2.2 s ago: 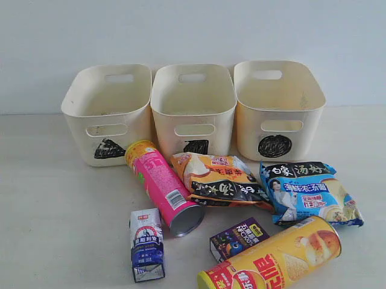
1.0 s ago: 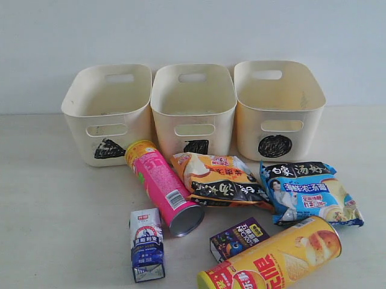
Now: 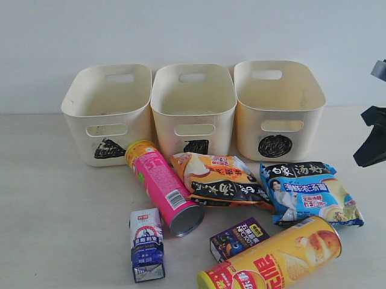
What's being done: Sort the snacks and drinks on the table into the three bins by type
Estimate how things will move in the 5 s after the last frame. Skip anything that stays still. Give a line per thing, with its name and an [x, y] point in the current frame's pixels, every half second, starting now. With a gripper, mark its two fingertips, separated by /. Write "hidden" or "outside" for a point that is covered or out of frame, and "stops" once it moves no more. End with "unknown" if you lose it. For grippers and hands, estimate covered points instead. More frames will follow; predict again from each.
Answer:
blue noodle packet: [309, 193] [309, 193] [309, 193] [307, 193] [306, 191] [315, 175] [320, 115] [304, 41] [286, 55] [283, 84] [282, 104]
robot's right gripper: [355, 162]/[355, 162] [338, 160]/[360, 166] [319, 170]/[351, 176] [305, 187]/[336, 195] [303, 189]/[316, 192] [320, 164]/[329, 166] [325, 96]/[331, 99] [312, 28]/[320, 31] [291, 54]/[299, 55] [279, 58]/[310, 61] [283, 47]/[304, 46]

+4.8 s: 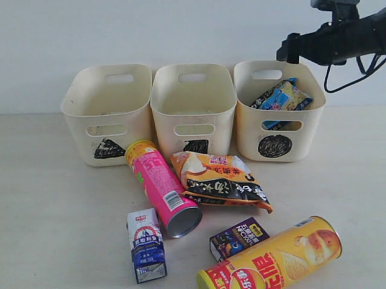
orange noodle packet: [218, 180] [218, 180] [218, 180] [218, 180] [218, 180] [218, 180] [218, 180] [219, 178] [218, 171] [211, 161] [206, 123]
robot's right gripper: [278, 56]/[310, 58] [303, 61]/[303, 61] [279, 88]/[279, 88] [246, 145]/[246, 145] [219, 205]/[236, 155] [211, 223]/[228, 175] [215, 221]/[231, 175] [214, 207]/[228, 170] [219, 190]/[223, 179] [211, 181]/[215, 169] [208, 146]/[213, 132]

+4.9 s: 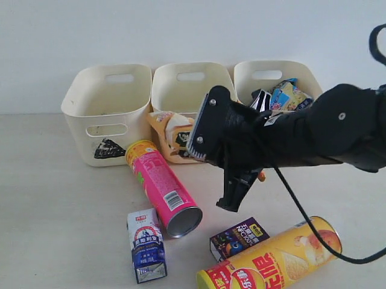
orange noodle packet: [203, 143] [216, 70] [277, 24] [273, 37] [263, 62] [253, 87] [251, 92] stops
robot's right gripper: [207, 161]/[212, 147] [216, 93]/[224, 79] [275, 33]/[286, 22] [269, 52]/[278, 44] [250, 73]/[266, 63] [244, 68]/[274, 49] [249, 69]/[249, 69] [240, 160]/[238, 152] [234, 194]/[223, 170] [305, 154]/[306, 154] outside

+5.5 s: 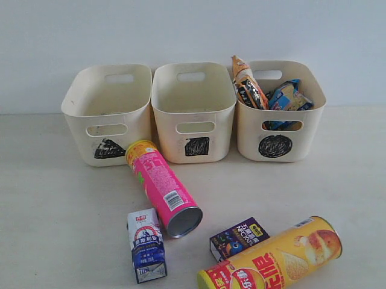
robot's left gripper: outside outside outside outside outside outside outside outside [4, 145]/[7, 146] [146, 197]/[148, 200] [227, 233]/[229, 236]

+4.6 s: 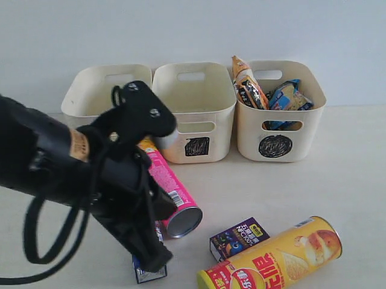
yellow chip can: [271, 260] [271, 260] [271, 260] [272, 261] [274, 246] [276, 220] [278, 194] [149, 100] [97, 43] [98, 50] [100, 62]
robot's left gripper: [168, 208]/[170, 211] [236, 235]/[237, 239] [251, 219]/[289, 281] [265, 246]/outside [266, 252]/outside [272, 267]/outside [269, 188]/[299, 231] [140, 91]/[171, 109] [82, 41]/[117, 47] [95, 50]/[126, 55] [93, 68]/[122, 72]

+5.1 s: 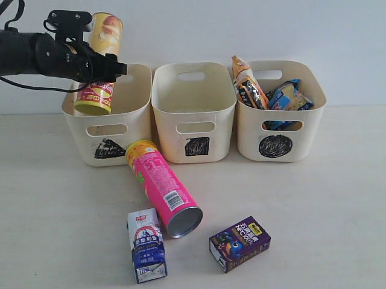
yellow chip can: [100, 64] [102, 84] [105, 104] [107, 120] [107, 120] hidden hidden hidden hidden hidden hidden
robot's left gripper: [93, 68]/[122, 71] [86, 60]/[124, 64] [80, 49]/[83, 50] [90, 82]/[92, 82] [110, 142]/[112, 143] [117, 165]/[163, 166] [127, 177]/[172, 172] [137, 176]/[188, 166] [140, 185]/[190, 178] [148, 185]/[187, 180] [147, 185]/[185, 180]

